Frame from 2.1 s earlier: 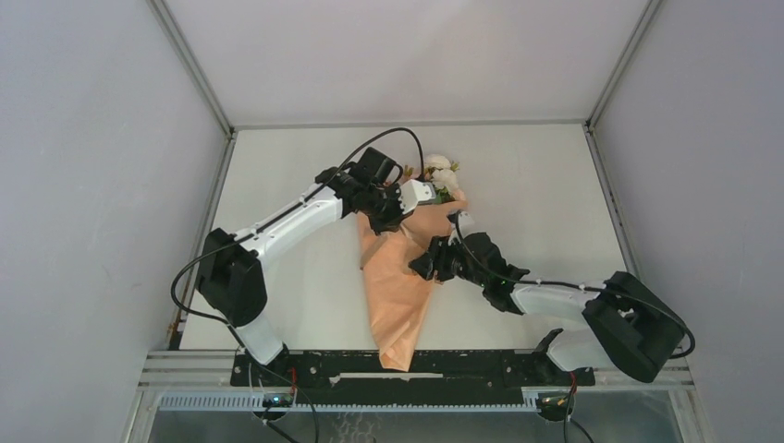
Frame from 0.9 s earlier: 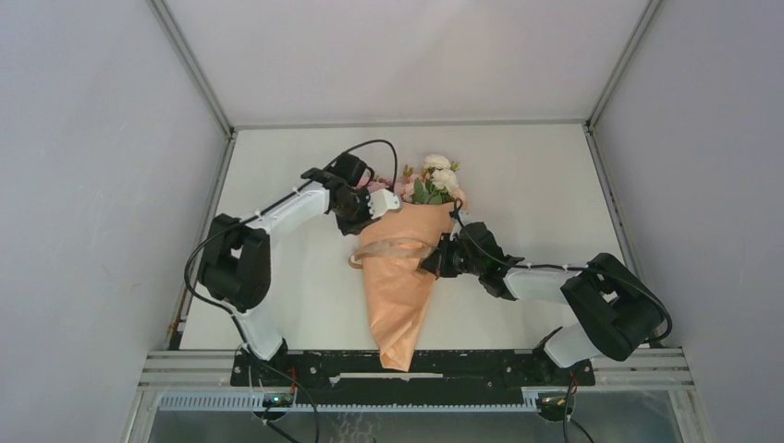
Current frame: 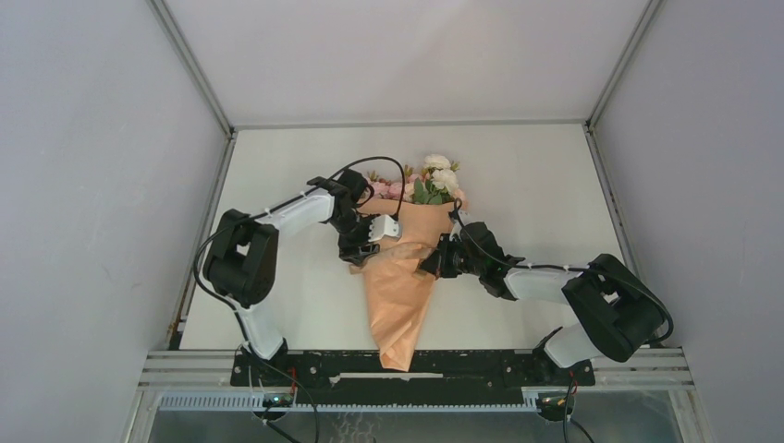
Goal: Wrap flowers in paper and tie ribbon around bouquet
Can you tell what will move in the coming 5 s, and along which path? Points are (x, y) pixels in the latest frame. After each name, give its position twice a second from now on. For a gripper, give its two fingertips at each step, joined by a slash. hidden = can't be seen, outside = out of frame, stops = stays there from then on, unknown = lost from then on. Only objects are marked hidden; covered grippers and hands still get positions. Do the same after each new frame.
peach ribbon: (394, 255) (394, 253) (390, 251) (393, 254) (397, 257) (404, 261) (410, 261) (402, 254) (413, 241) (414, 246) (414, 252)
robot's left gripper: (364, 248)/(362, 265) (364, 258)/(364, 260) (359, 248)/(359, 248) (355, 238)/(355, 238) (356, 235)/(356, 235) (312, 228)/(312, 228) (252, 264)/(252, 264) (253, 243)/(253, 243) (312, 188)/(312, 188) (266, 222)/(266, 222) (245, 254)/(245, 254)
robot's right gripper: (420, 265)/(420, 265) (421, 266)/(421, 266) (425, 264)/(425, 264) (424, 273)/(424, 273) (418, 272)/(418, 272) (495, 213)/(495, 213) (555, 270)/(555, 270) (541, 230)/(541, 230) (481, 193)/(481, 193) (546, 208)/(546, 208) (566, 253)/(566, 253)

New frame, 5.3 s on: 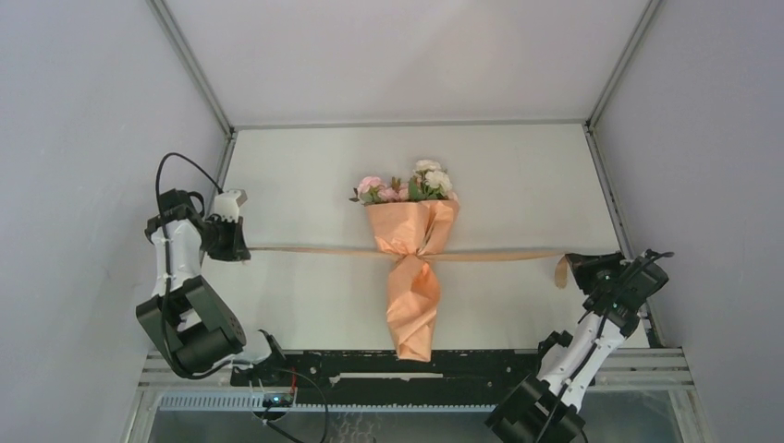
peach ribbon: (414, 256) (412, 263) (420, 268) (415, 269) (415, 271) (420, 278) (436, 279) stops
robot's left gripper: (249, 257)/(249, 257) (303, 227)/(303, 227) (323, 233)/(323, 233) (324, 246)/(324, 246) (323, 246)/(323, 246) (294, 277)/(300, 298) (368, 258)/(381, 278) (404, 255)/(412, 268) (412, 255)/(412, 255) (411, 255)/(411, 255) (415, 267)/(415, 267)
robot's right gripper: (570, 255)/(570, 255) (508, 267)/(508, 267) (476, 288)/(498, 291) (387, 268)/(401, 249) (387, 250)/(387, 250) (391, 252)/(391, 252) (395, 250)/(395, 250) (400, 245)/(400, 245) (400, 245)/(400, 245) (435, 245)/(452, 247) (481, 301)/(501, 307)

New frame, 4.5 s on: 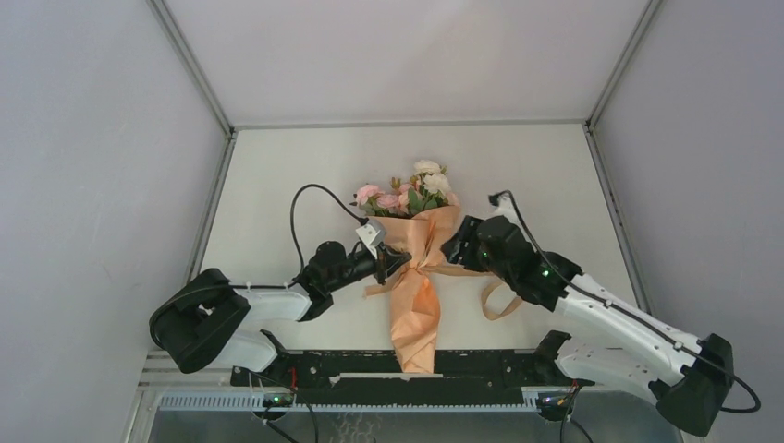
peach ribbon: (440, 279) (436, 275) (435, 274) (401, 264) (392, 264) (390, 262) (390, 263) (387, 264) (381, 264) (379, 264) (385, 268)
robot's left gripper: (412, 255)/(412, 255) (415, 269)/(415, 269) (413, 283)/(413, 283) (409, 284)/(409, 284) (407, 282)/(407, 282) (406, 280)/(406, 280) (405, 279)/(405, 279) (398, 268)/(399, 290) (331, 219)/(340, 232) (328, 237)/(342, 248) (338, 246)/(338, 246)
robot's right gripper: (443, 248)/(460, 252) (481, 302)/(499, 308) (461, 280)/(461, 280) (358, 222)/(358, 222) (343, 231)/(362, 222) (403, 277)/(416, 269) (393, 285)/(403, 277) (405, 273)/(405, 273) (407, 267)/(407, 267) stops

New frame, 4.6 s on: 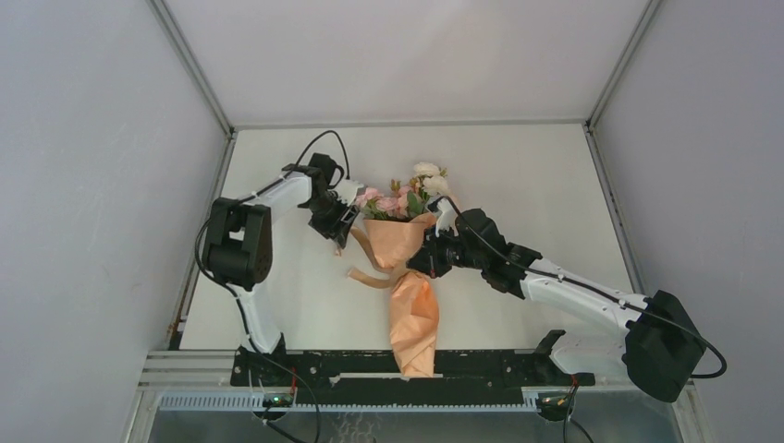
peach ribbon: (379, 264) (387, 270) (400, 275) (425, 282) (430, 285) (431, 290) (431, 294) (428, 293) stops
robot's left gripper: (331, 239)/(344, 247) (334, 255)/(334, 255) (377, 317)/(377, 317) (471, 347)/(471, 347) (487, 324)/(471, 344) (417, 272)/(415, 291) (398, 254)/(407, 281) (413, 257)/(418, 267) (408, 262)/(408, 262) (407, 257)/(407, 257) (407, 255)/(407, 255)
robot's right gripper: (408, 264)/(408, 264) (407, 261)/(407, 261) (411, 251)/(411, 251) (416, 249)/(416, 249) (416, 252)/(416, 252) (419, 252)/(419, 252) (413, 259)/(413, 259) (411, 260)/(411, 260) (424, 244)/(425, 244) (421, 257)/(421, 257) (410, 271)/(411, 271)

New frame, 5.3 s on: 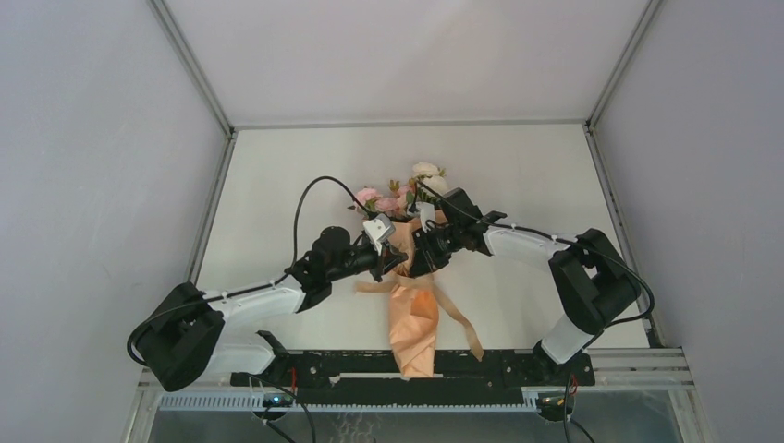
robot's right gripper: (410, 275)/(411, 274) (413, 274)/(413, 274) (414, 271)/(414, 271) (418, 277)/(424, 273) (433, 252)/(433, 252) (416, 275)/(417, 274) (407, 276)/(411, 272) (405, 275)/(405, 275) (412, 270)/(412, 270) stops

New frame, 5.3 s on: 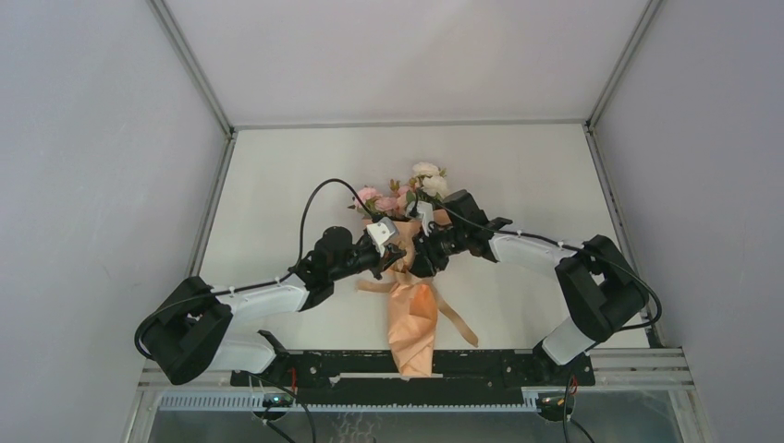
robot's left gripper: (405, 251)/(405, 251) (405, 251)/(405, 251) (403, 252)/(403, 252) (402, 252)/(402, 252) (401, 254)/(401, 254) (401, 254)/(401, 254) (401, 254)/(401, 254) (400, 254)/(400, 254) (400, 253)/(400, 253) (397, 258)/(397, 258) (383, 259)/(383, 259)
robot's right gripper: (407, 276)/(410, 271) (401, 277)/(404, 273) (409, 277)/(409, 277) (417, 267)/(417, 267) (406, 275)/(408, 273) (403, 275)/(406, 271) (402, 280)/(406, 275) (413, 271)/(413, 271) (420, 264)/(420, 264) (435, 255)/(435, 255) (442, 262)/(442, 262)

